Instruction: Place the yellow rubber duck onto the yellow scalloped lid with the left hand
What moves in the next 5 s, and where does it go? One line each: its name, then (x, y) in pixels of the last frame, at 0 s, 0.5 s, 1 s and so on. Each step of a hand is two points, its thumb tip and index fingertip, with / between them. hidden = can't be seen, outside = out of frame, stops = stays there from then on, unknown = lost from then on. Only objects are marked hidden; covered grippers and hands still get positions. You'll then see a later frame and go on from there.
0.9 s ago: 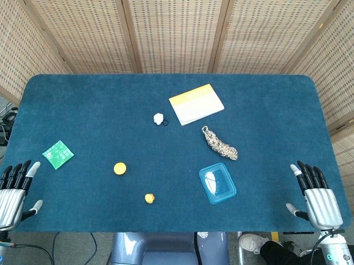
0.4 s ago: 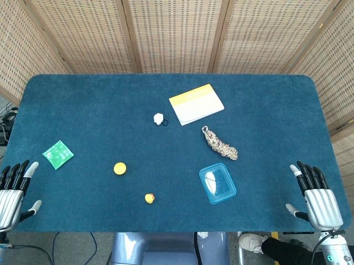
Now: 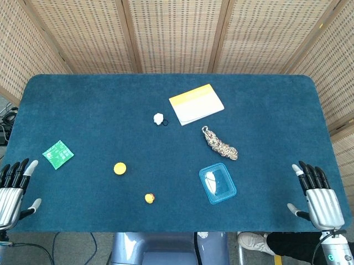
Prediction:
yellow rubber duck: (149, 198) (149, 198) (149, 198) (149, 198) (149, 198) (149, 198) (149, 198) (149, 198) (149, 198) (147, 199) (142, 193)
left robot hand: (39, 200)/(36, 161) (47, 198)/(47, 160) (82, 198)/(97, 166) (101, 207)/(123, 183) (113, 202)/(132, 187) (127, 202)/(144, 188) (138, 202)/(153, 189) (144, 201)/(157, 191) (145, 201)/(157, 192) (144, 201)/(156, 192) (138, 195)/(150, 186)
right robot hand: (289, 204)/(294, 165) (291, 204)/(298, 165) (295, 202)/(305, 162) (297, 200)/(307, 161) (298, 200)/(309, 161) (299, 199)/(311, 160) (301, 198)/(313, 159) (302, 198)/(315, 158) stops

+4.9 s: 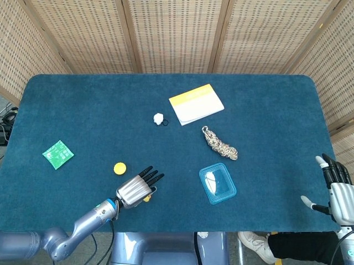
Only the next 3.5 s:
yellow rubber duck: (147, 197) (123, 177) (106, 162) (113, 165) (118, 167) stops
left robot hand: (143, 199)/(155, 190) (119, 180)/(128, 170) (103, 166)/(110, 156) (110, 170)/(117, 159) (114, 171)/(122, 162) (115, 171)/(126, 156) (110, 170)/(124, 142) (63, 190)/(68, 157)
right robot hand: (302, 197)/(317, 157) (300, 197)/(314, 157) (299, 198)/(313, 158) (300, 197)/(314, 158) (301, 197)/(315, 157) (301, 197)/(315, 157) (299, 197)/(313, 158) (293, 198)/(303, 159)

